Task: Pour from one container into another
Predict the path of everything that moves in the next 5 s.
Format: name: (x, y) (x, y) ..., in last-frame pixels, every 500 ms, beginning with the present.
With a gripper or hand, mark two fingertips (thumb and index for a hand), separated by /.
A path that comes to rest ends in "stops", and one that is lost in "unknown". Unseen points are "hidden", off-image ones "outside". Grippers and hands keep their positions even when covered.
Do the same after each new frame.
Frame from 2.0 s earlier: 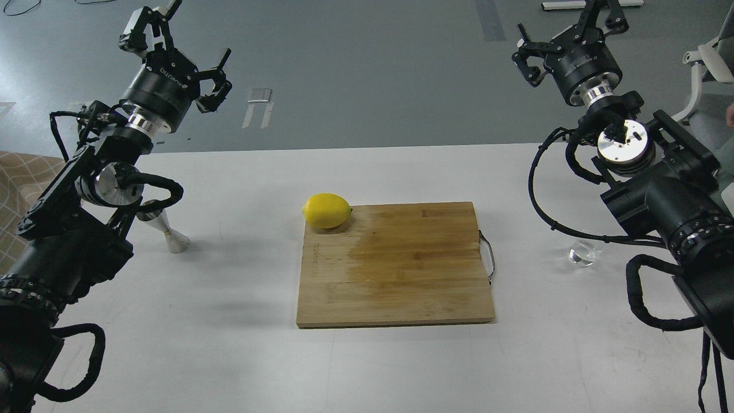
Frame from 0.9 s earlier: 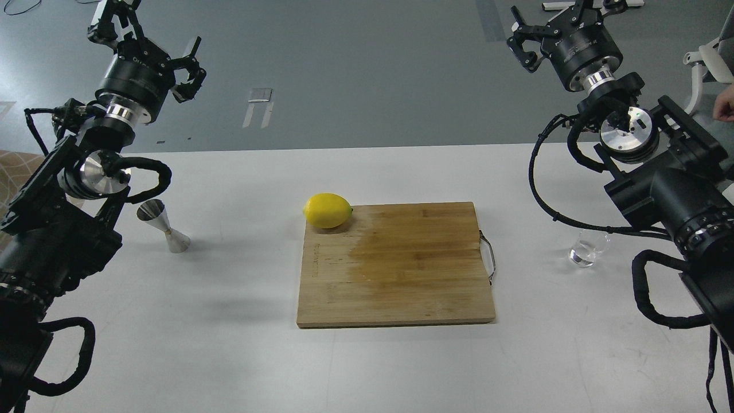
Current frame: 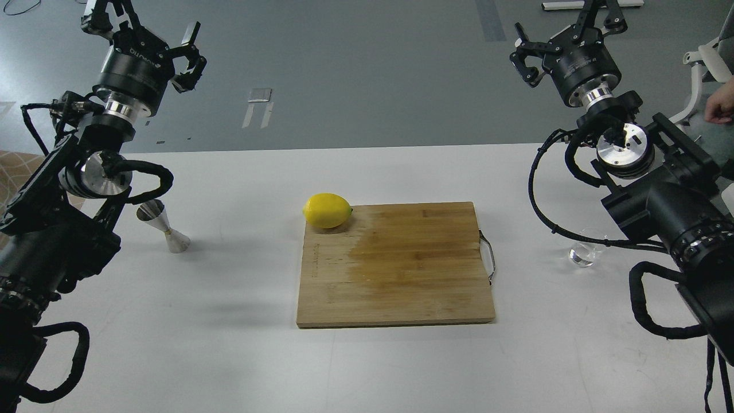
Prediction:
steel jigger: (164, 226) (164, 226) (164, 226) (164, 226) (164, 226) (164, 226) (164, 226) (164, 226) (166, 220) (175, 189) (185, 156)
robot's left gripper: outside/(192, 21) outside/(199, 20) (215, 136)/(182, 118) (160, 241)/(122, 208) (158, 264)/(118, 244) (168, 250)/(128, 238) (185, 238)/(146, 227) (185, 233)/(149, 225) (175, 228)/(165, 225) (167, 213)/(167, 213) (194, 160)/(194, 160)

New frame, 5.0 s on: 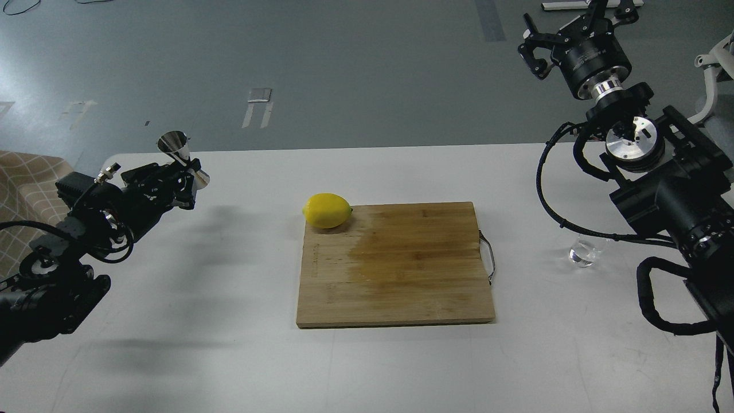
steel jigger: (183, 158) (211, 108) (265, 91) (287, 109) (301, 139) (310, 172) (324, 195) (340, 204) (362, 206) (371, 213) (374, 218)
robot's left gripper: (193, 163)/(193, 163) (226, 110)/(226, 110) (279, 99)/(279, 99) (303, 120)/(303, 120) (318, 149)/(318, 149) (323, 181)/(323, 181) (332, 204)/(332, 204) (349, 212)/(349, 212) (374, 215)/(374, 215) (380, 219)/(380, 219) (383, 223)/(383, 223)

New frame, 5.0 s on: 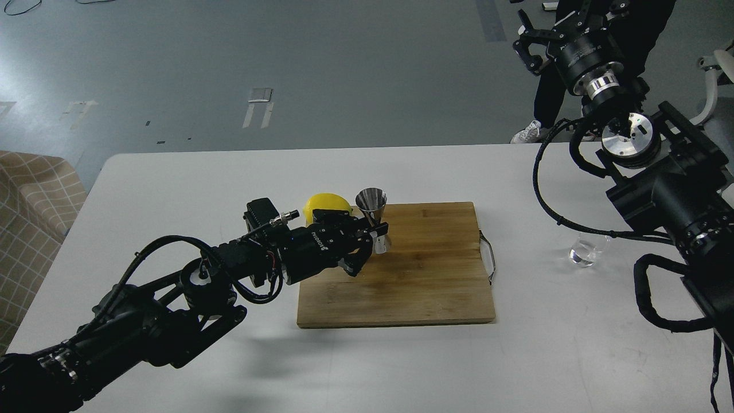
steel jigger: (374, 218) (372, 223) (370, 228) (369, 231) (366, 231) (365, 232) (365, 235) stops
robot's left gripper: (383, 224)/(383, 224) (394, 236)/(394, 236) (383, 237)/(383, 237) (378, 236)/(378, 236) (375, 238)/(375, 238) (374, 237)/(373, 236) (378, 244)/(369, 235) (380, 252)/(360, 231) (380, 255)/(352, 224) (368, 252)/(340, 220) (361, 253)/(335, 219)
robot's right gripper: outside/(523, 12) outside/(522, 4) outside/(521, 8) outside/(520, 6) outside/(521, 6) outside/(522, 3) outside/(524, 4) outside/(525, 2) outside outside outside/(513, 7)

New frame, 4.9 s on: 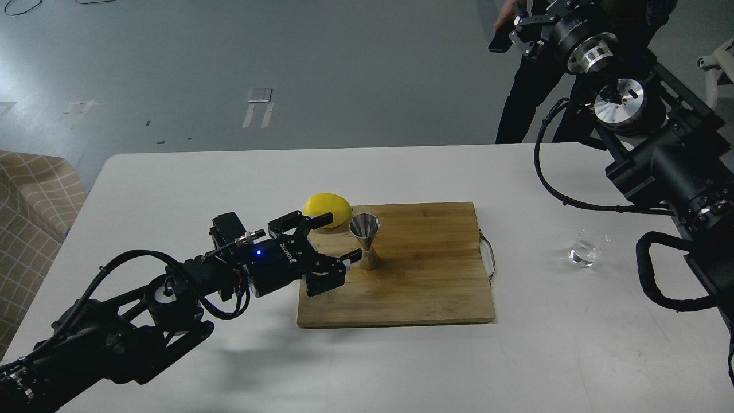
smartphone: (503, 36) (502, 35) (502, 34) (502, 33) (500, 32) (495, 30) (490, 28) (459, 28) (412, 47) (377, 79) (365, 126)
human hand on the left: (522, 21)/(494, 31) (522, 20)/(493, 30) (522, 19)/(493, 30) (522, 19)/(494, 28) (520, 20)/(492, 27) (516, 21)/(488, 25) (512, 22)/(483, 23) (476, 26)/(451, 25) (429, 45)/(403, 44) (395, 73)/(366, 79) (380, 111)/(349, 132)
robot's left gripper: (360, 253)/(334, 220) (344, 257)/(318, 222) (296, 252)/(270, 214) (215, 88)/(186, 90) (122, 7)/(135, 49) outside/(117, 47) outside/(126, 49) (101, 2)/(140, 52) outside/(157, 49) outside/(160, 48) outside/(168, 47)
robot's right gripper: outside/(516, 4) outside/(511, 10) outside/(511, 12) outside/(512, 10) outside/(513, 12) outside/(548, 9) outside/(587, 23) outside/(632, 46) outside/(690, 93) outside/(729, 137) outside/(717, 190)

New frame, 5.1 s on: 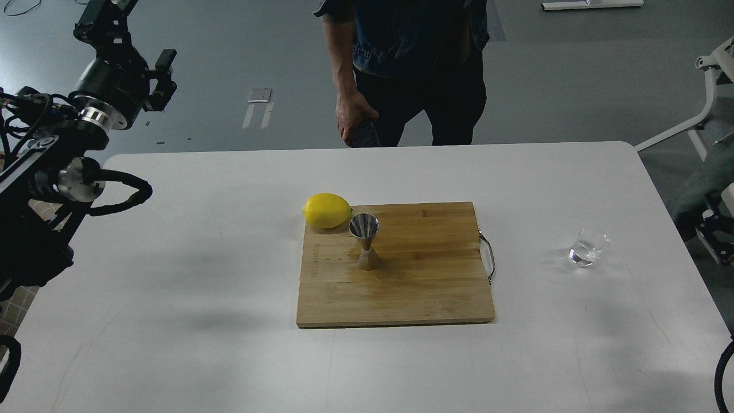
smartphone: (364, 134) (362, 125) (350, 112) (349, 116) (351, 114) (350, 112) (346, 108) (328, 93) (313, 105) (326, 105) (333, 98)
human hand on the left: (377, 117)/(346, 141) (377, 106)/(346, 127) (367, 96)/(336, 113) (366, 99)/(335, 116) (367, 97)/(337, 114) (366, 95)/(336, 112) (364, 92)/(333, 107) (347, 82)/(318, 90) (333, 95)/(303, 102) (344, 93)/(315, 101) (352, 87)/(321, 95)
robot's right gripper: outside/(705, 200) (727, 237)/(662, 249) (697, 259)/(636, 271) (666, 257)/(611, 267) (637, 252)/(585, 262) (623, 252)/(573, 261) (618, 244)/(569, 253) (609, 239)/(565, 247) (595, 242)/(565, 249) (598, 242)/(567, 248) (592, 249)/(566, 255)

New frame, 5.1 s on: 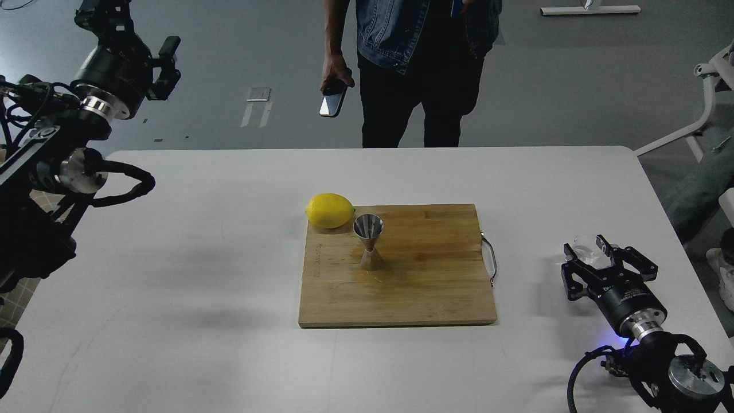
small clear glass cup: (588, 254) (586, 249) (587, 241) (589, 214) (591, 173) (556, 152) (498, 138) (435, 154) (399, 179) (391, 185) (389, 184)
smartphone: (334, 96) (342, 92) (334, 90) (296, 100) (252, 122) (242, 123) (239, 120) stops
human hand on the left: (353, 86)/(322, 93) (359, 79)/(329, 91) (351, 76)/(321, 88) (314, 86)/(283, 98) (267, 106)/(238, 120) (257, 107)/(228, 122) (254, 104)/(226, 118) stops
human hand on the right: outside (456, 0)/(450, 7) (437, 0)/(429, 6) (385, 1)/(377, 6) (319, 2)/(310, 12) (304, 2)/(295, 14) (301, 2)/(292, 14) stops
robot's right gripper: (590, 249)/(568, 254) (591, 247)/(569, 252) (585, 232)/(563, 238) (615, 211)/(592, 218) (608, 164)/(587, 175) (562, 136)/(543, 151) (500, 118)/(485, 137) (430, 142)/(420, 164) (390, 169)/(381, 191) (387, 172)/(379, 195) (378, 171)/(372, 194)

